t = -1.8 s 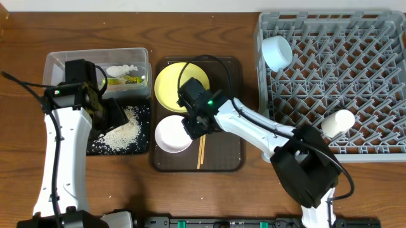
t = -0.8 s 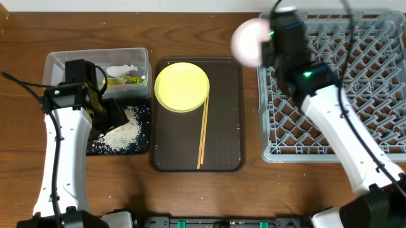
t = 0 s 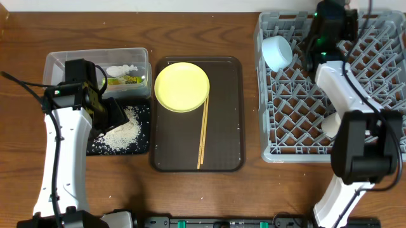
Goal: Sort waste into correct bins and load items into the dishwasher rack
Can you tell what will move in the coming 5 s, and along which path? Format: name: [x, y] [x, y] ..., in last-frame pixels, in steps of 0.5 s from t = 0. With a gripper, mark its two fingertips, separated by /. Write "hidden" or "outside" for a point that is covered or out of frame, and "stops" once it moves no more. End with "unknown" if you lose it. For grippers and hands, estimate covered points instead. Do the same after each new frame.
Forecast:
pink bowl: [344, 6] [336, 23] [323, 33] [310, 44] [308, 46] [308, 46] [308, 46] [308, 46] [308, 46] hidden hidden
yellow plate: [182, 87] [182, 87] [182, 87] [182, 87] [182, 87] [180, 87] [179, 88] [183, 85] [216, 58] [290, 48] [301, 68]
robot's right gripper: [356, 13]/[356, 13] [348, 24]/[348, 24] [331, 40]/[331, 40] [306, 55]/[324, 54] [219, 73]/[233, 69] [198, 87]/[208, 86] [201, 88]/[210, 88] [207, 85]/[207, 85] [247, 41]/[247, 41] [336, 39]/[336, 39] [347, 55]/[347, 55]

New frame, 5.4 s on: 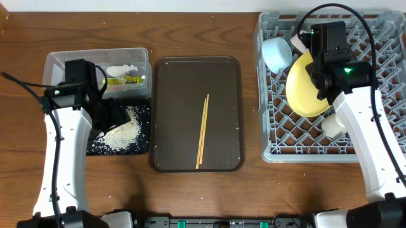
yellow plate: [310, 84] [309, 81] [306, 81] [302, 85] [301, 88] stops
robot's right gripper: [336, 62]/[336, 62] [340, 58]/[340, 58] [330, 60]/[330, 60] [310, 63]/[319, 60] [275, 64]/[290, 61] [206, 113]/[218, 109] [200, 140]/[211, 137] [202, 139]/[212, 137] [206, 132]/[217, 130] [204, 135]/[215, 133] [207, 138]/[217, 136]

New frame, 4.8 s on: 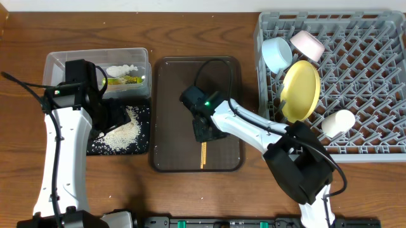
wooden chopstick: [206, 129] [211, 129] [226, 122] [257, 107] [274, 110] [277, 117] stops
wooden chopstick: [203, 133] [193, 133] [195, 133] [194, 133] [193, 132] [193, 132] [193, 132] [196, 132] [215, 127] [256, 110] [273, 110]
robot's right gripper: [205, 136]/[215, 134] [214, 137]/[215, 137] [221, 134]/[221, 134] [259, 108]/[259, 108] [276, 113]/[278, 113] [265, 100]/[274, 99] [198, 107]/[212, 103] [192, 136]/[201, 133] [215, 127]/[215, 127] [260, 95]/[260, 95] [274, 110]/[274, 110]

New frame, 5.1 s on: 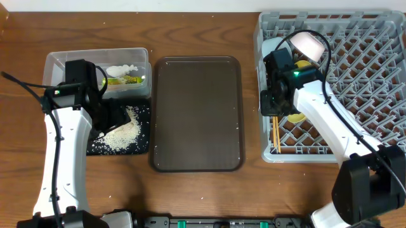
robot's left gripper: [99, 133]/[123, 120] [99, 133]/[124, 119] [124, 131]/[152, 126] [121, 142]/[150, 139] [110, 147]/[145, 146] stops
robot's right gripper: [273, 110]/[275, 110] [271, 108]/[277, 108] [269, 104]/[287, 103] [267, 115]/[297, 114] [282, 140]/[316, 139] [283, 155]/[317, 154] [283, 155]/[317, 154] [292, 146]/[327, 144] [295, 129]/[331, 127] stops

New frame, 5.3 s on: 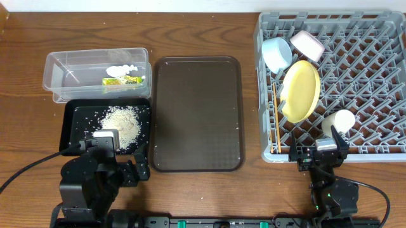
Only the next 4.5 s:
robot's left gripper: [110, 147]/[146, 146] [109, 152]/[145, 151] [115, 136]/[149, 136] [114, 128]/[147, 127] stops

